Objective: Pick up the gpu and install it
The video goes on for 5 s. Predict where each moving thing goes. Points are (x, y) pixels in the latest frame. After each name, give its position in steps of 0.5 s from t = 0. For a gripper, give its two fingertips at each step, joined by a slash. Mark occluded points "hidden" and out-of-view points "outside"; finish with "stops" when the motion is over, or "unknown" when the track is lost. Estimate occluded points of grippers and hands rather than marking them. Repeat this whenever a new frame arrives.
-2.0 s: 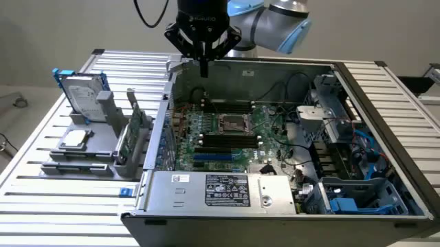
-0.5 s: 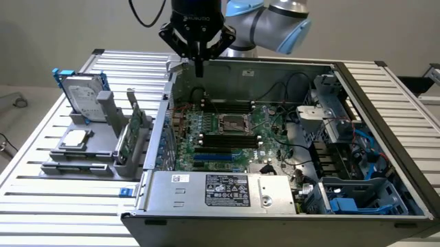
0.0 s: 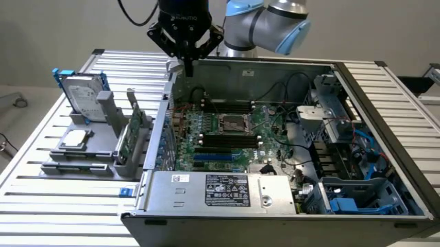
gripper: (189, 74)/(189, 74) (177, 74)/(177, 74) (166, 75)/(165, 75) (154, 77)/(154, 77) (143, 78)/(142, 78) (131, 80)/(131, 80) (123, 81)/(123, 81) (119, 83)/(119, 83) (117, 86)/(116, 86) (117, 91)/(116, 91) (117, 95)/(116, 95)

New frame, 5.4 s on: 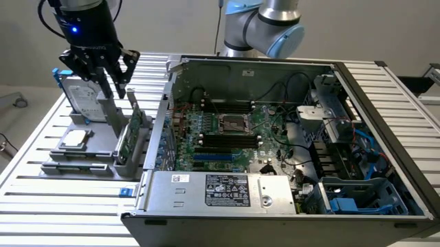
gripper: (121, 96)/(111, 96) (125, 100)/(109, 100) (125, 104)/(110, 104) (126, 108)/(111, 108) (127, 112)/(112, 111) (128, 115)/(113, 115) (129, 119)/(114, 118) (130, 122)/(115, 122) (130, 125)/(116, 124) (131, 128)/(117, 127) (132, 130)/(118, 130)

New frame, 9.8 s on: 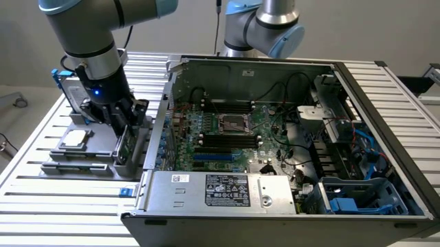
green graphics card: (129, 136) (129, 136) (129, 137) (129, 137) (129, 137) (129, 137) (129, 137) (127, 134) (125, 130) (123, 124) (120, 117)
gripper: (134, 134)/(120, 133) (134, 134)/(121, 133) (131, 134)/(124, 134) (131, 134)/(124, 134) (131, 134)/(124, 134) (131, 134)/(124, 134) (131, 134)/(124, 134) (131, 133)/(123, 133) (129, 127)/(121, 127) (127, 120)/(119, 120) (125, 113)/(117, 113)

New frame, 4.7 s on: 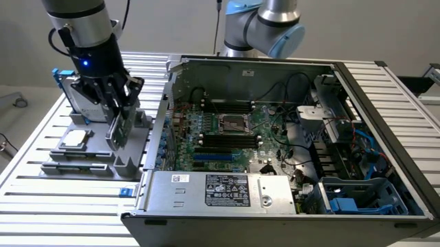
green graphics card: (122, 121) (119, 114) (117, 107) (117, 99) (118, 92) (122, 85) (126, 79) (134, 76) (145, 76) (156, 77) (169, 78)
gripper: (126, 117)/(118, 117) (124, 110)/(116, 110) (122, 102)/(113, 102) (120, 93)/(112, 93) (122, 85)/(113, 85) (125, 77)/(116, 77) (129, 69)/(120, 69) (137, 66)/(127, 66) (149, 67)/(139, 67) (162, 68)/(152, 67) (176, 68)/(166, 68)

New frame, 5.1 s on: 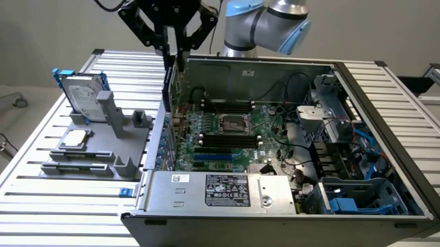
green graphics card: (172, 78) (187, 79) (201, 81) (216, 84) (222, 85) (223, 85) (223, 84) (224, 85) (227, 85) (230, 86) (233, 87)
gripper: (179, 68)/(169, 68) (192, 69)/(182, 68) (206, 71)/(196, 70) (219, 75)/(209, 74) (227, 77)/(217, 76) (227, 76)/(218, 76) (227, 76)/(218, 76) (227, 76)/(218, 76) (227, 76)/(218, 76) (227, 76)/(218, 76) (235, 77)/(226, 77)

